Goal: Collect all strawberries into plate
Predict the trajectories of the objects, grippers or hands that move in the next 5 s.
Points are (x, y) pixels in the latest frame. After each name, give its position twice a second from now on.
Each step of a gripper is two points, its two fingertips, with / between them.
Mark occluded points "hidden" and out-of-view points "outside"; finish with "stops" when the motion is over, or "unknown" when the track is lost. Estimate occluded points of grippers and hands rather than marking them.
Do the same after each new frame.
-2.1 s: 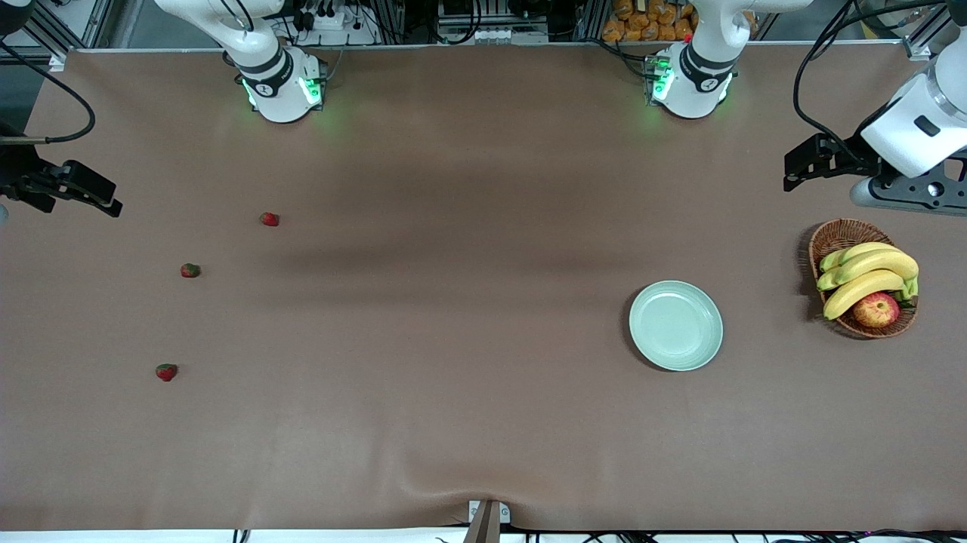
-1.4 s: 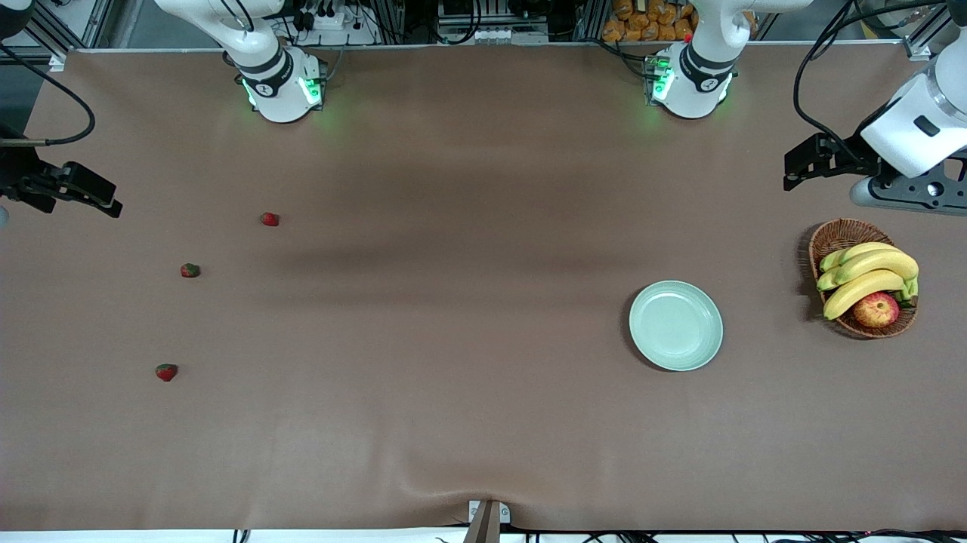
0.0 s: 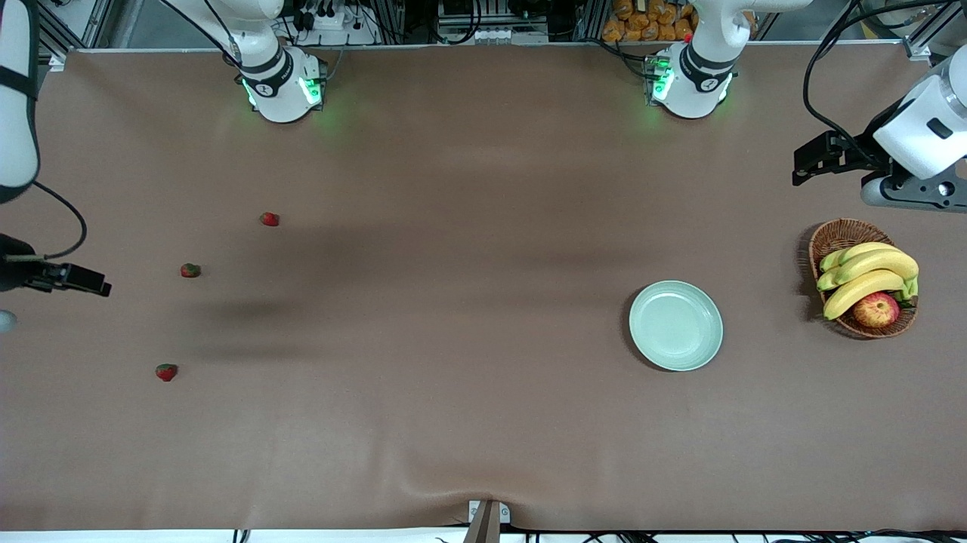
red strawberry: (166, 371) (166, 371) (166, 371) (166, 371) (166, 371) (166, 371) (166, 371) (166, 371) (171, 372) (178, 374) (232, 373)
robot's right gripper: (54, 286)/(106, 290) (81, 324)/(130, 326) (99, 343)/(144, 344) (114, 357)/(157, 359) (139, 359)/(176, 361) (143, 371)/(176, 371) (146, 372)/(174, 373) (157, 371)/(175, 371) (155, 377)/(169, 377) (171, 372)/(184, 374) (227, 366)/(240, 371)

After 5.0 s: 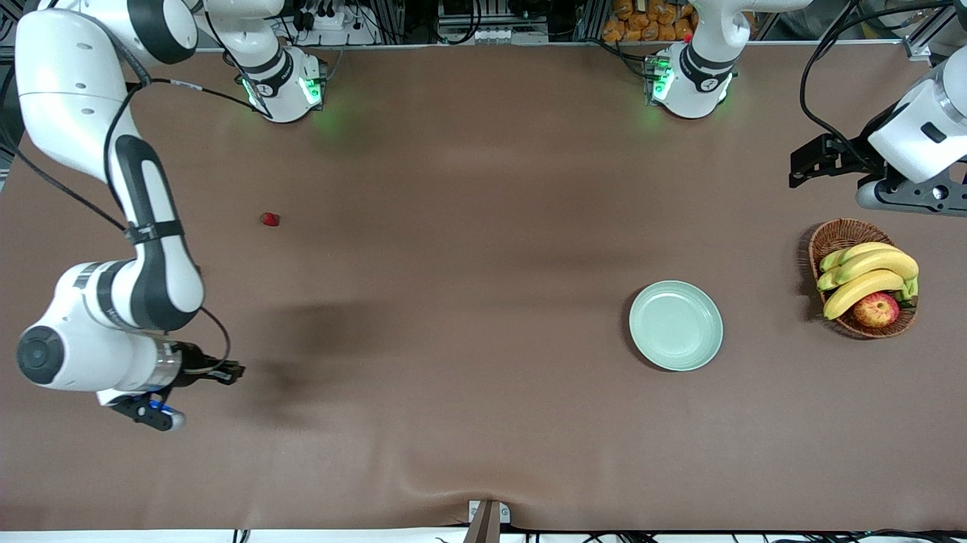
red strawberry: (233, 373) hidden hidden hidden hidden hidden hidden hidden (478, 288) (478, 288) hidden
robot's left gripper: (793, 183)/(857, 188) (791, 184)/(854, 189) (790, 184)/(853, 190) (790, 184)/(853, 190) (788, 185)/(851, 191) (787, 186)/(849, 192) (756, 200)/(816, 209) (683, 241)/(736, 248) (603, 280)/(650, 280) (517, 289)/(560, 285) (477, 293)/(518, 290)
robot's right gripper: (229, 366)/(241, 371) (305, 352)/(316, 360) (376, 326)/(386, 335) (442, 296)/(453, 306) (467, 285)/(477, 294) (475, 275)/(484, 284) (465, 275)/(481, 291) (452, 275)/(479, 303) (391, 294)/(421, 325) (298, 293)/(334, 319) (209, 292)/(251, 310)

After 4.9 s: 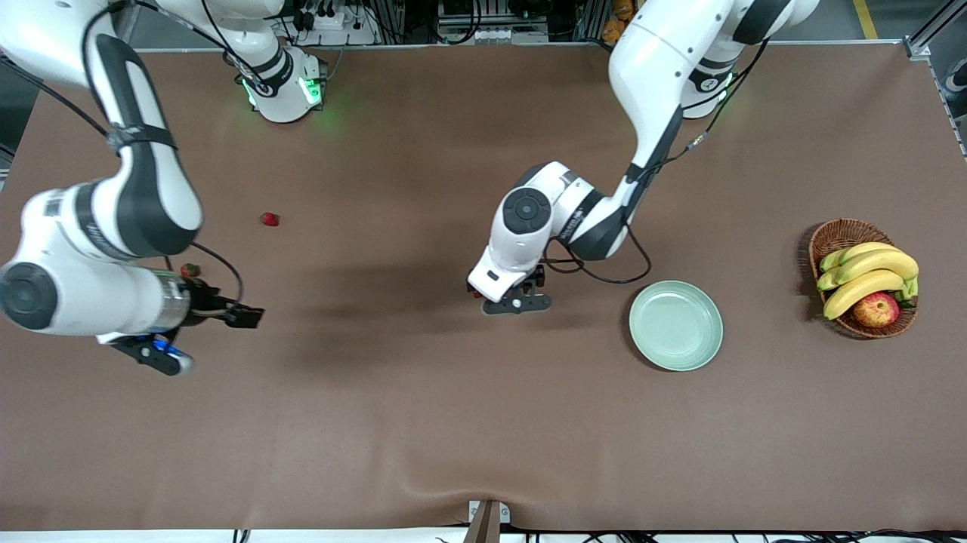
dark red strawberry with green leaves: (190, 270) (190, 270) (190, 270) (190, 270) (190, 270) (190, 270) (190, 270) (186, 269) (167, 272) (176, 274) (230, 277)
robot's left gripper: (480, 293)/(521, 290) (465, 293)/(504, 293) (462, 292)/(501, 293) (463, 292)/(495, 292) (463, 292)/(490, 292) (467, 292)/(480, 291) (468, 298)/(482, 297) (524, 299)/(537, 294) (610, 292)/(624, 288) (670, 310)/(684, 307) (680, 333)/(693, 330)
robot's right gripper: (218, 294)/(259, 312) (155, 279)/(199, 288) (139, 277)/(181, 280) (145, 274)/(184, 276) (157, 274)/(193, 277) (174, 274)/(199, 275) (179, 273)/(200, 274) (183, 273)/(195, 273) (154, 275)/(168, 276) (165, 276)/(179, 278) (224, 276)/(239, 281)

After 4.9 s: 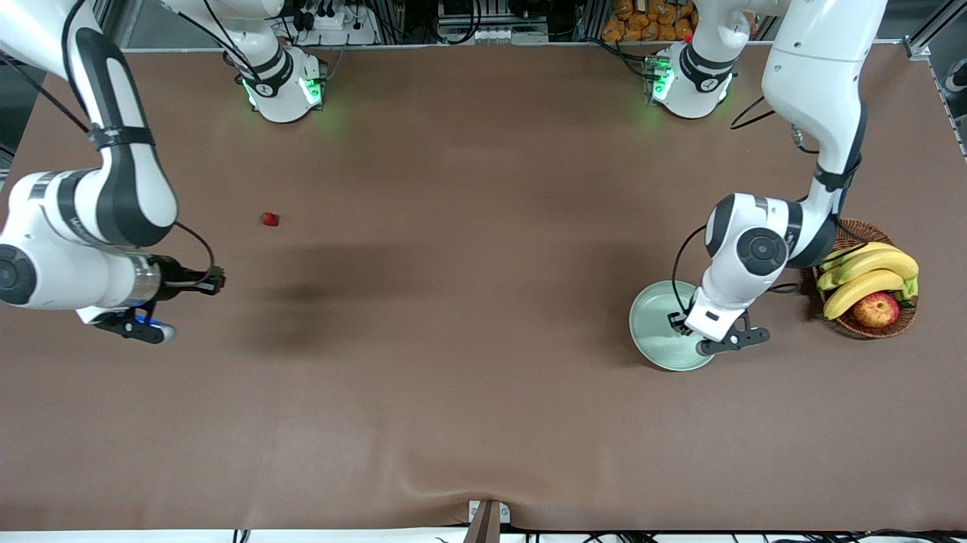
dark red strawberry with green leaves: (215, 278) (272, 276) (343, 273) (417, 275) hidden hidden hidden (468, 270) (468, 270) hidden hidden
robot's left gripper: (684, 332)/(697, 329) (674, 339)/(704, 333) (625, 313)/(667, 304) (572, 303)/(613, 292) (586, 297)/(630, 286) (591, 288)/(638, 283) (572, 289)/(618, 287) (545, 293)/(589, 292) (505, 290)/(547, 287) (469, 284)/(509, 280) (449, 283)/(488, 280)
robot's right gripper: (207, 277)/(221, 281) (266, 270)/(279, 277) (336, 269)/(349, 277) (409, 270)/(420, 280) (460, 270)/(470, 279) (462, 268)/(472, 277) (454, 263)/(477, 284) (429, 278)/(456, 306) (358, 288)/(389, 318) (273, 275)/(309, 303) (212, 256)/(253, 276)

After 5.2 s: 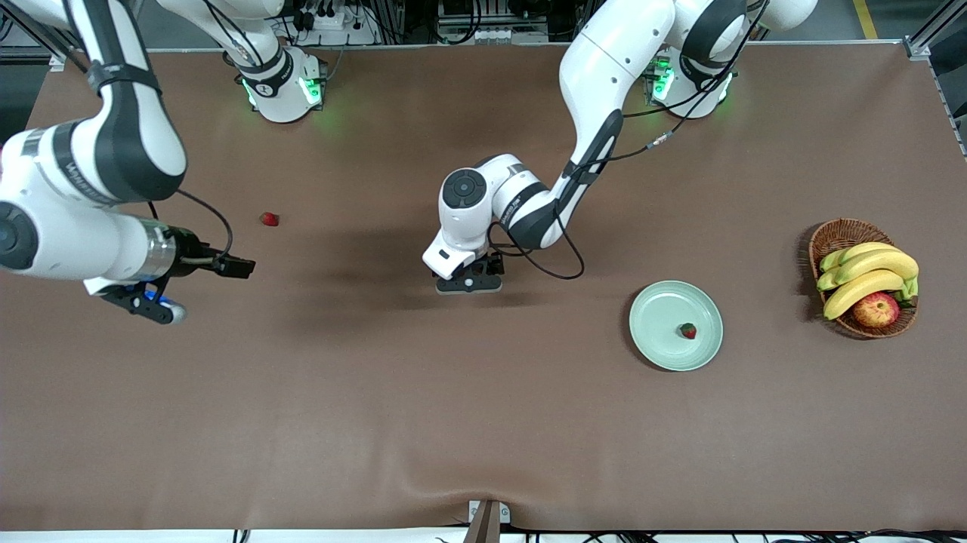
red strawberry: (269, 219) (269, 219) (269, 219) (269, 219) (269, 219) (269, 219) (269, 219) (269, 219) (271, 219) (287, 225) (336, 234)
robot's left gripper: (448, 280)/(486, 278) (445, 274)/(482, 273) (449, 275)/(480, 274) (453, 274)/(478, 274) (459, 273)/(473, 273) (465, 279)/(479, 278) (548, 307)/(563, 303) (640, 315)/(656, 312) (670, 314)/(685, 313) (658, 307)/(674, 306) (659, 313)/(701, 312)
robot's right gripper: (209, 249)/(251, 266) (215, 237)/(257, 248) (215, 232)/(253, 240) (230, 228)/(265, 235) (233, 226)/(266, 234) (243, 223)/(271, 230) (250, 220)/(273, 226) (257, 220)/(274, 224) (261, 220)/(273, 223) (270, 227)/(282, 230) (321, 235)/(333, 241)

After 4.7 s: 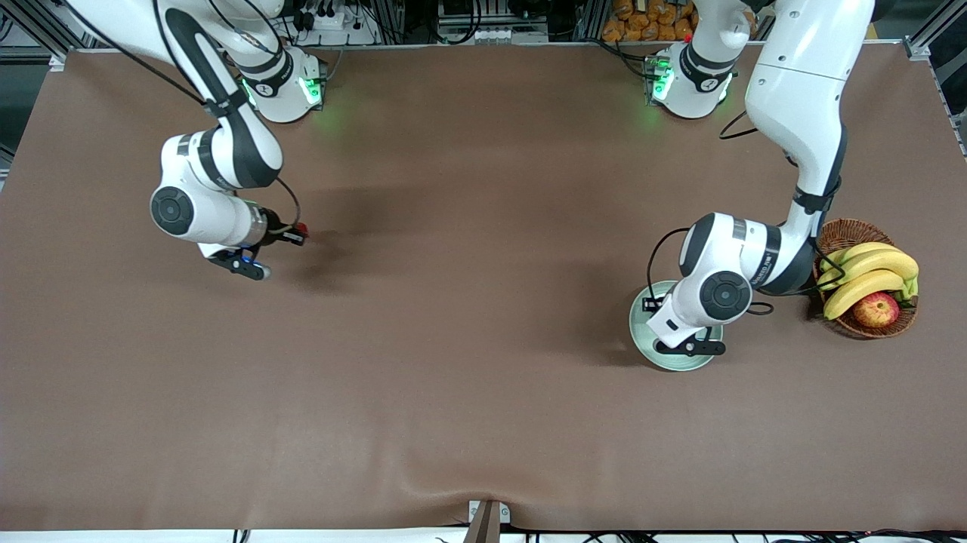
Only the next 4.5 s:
red strawberry: (299, 229) (365, 238) (433, 256) hidden hidden hidden (471, 279) (471, 279) hidden hidden
robot's left gripper: (654, 308)/(682, 308) (660, 312)/(704, 310) (639, 319)/(680, 302) (608, 317)/(644, 292) (596, 322)/(631, 295) (581, 318)/(615, 291) (558, 320)/(587, 289) (511, 310)/(534, 276) (466, 296)/(483, 263) (464, 300)/(478, 266)
robot's right gripper: (290, 231)/(302, 235) (358, 237)/(370, 244) (426, 255)/(436, 263) (467, 259)/(477, 267) (469, 262)/(479, 271) (459, 257)/(486, 282) (432, 272)/(459, 302) (380, 298)/(406, 331) (316, 313)/(344, 346) (241, 309)/(276, 335)

